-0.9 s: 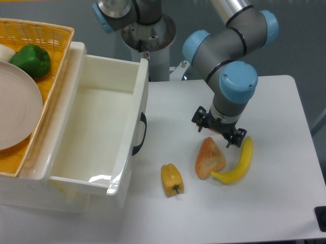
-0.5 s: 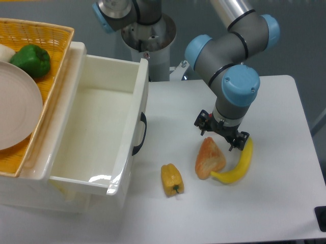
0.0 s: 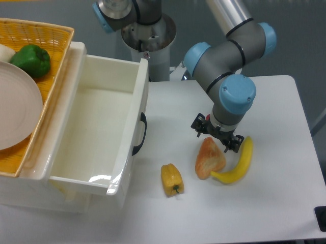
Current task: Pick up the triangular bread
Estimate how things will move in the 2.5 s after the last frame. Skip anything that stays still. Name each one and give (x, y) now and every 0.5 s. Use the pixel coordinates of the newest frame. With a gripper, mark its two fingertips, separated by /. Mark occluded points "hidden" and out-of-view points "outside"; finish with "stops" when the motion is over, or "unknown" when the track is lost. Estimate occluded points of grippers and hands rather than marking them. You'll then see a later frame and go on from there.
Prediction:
gripper: (224, 149)/(200, 135) (220, 154)/(196, 140) (218, 163)/(195, 149) (216, 164)/(194, 151) (212, 162)/(202, 155) (213, 159)/(213, 159)

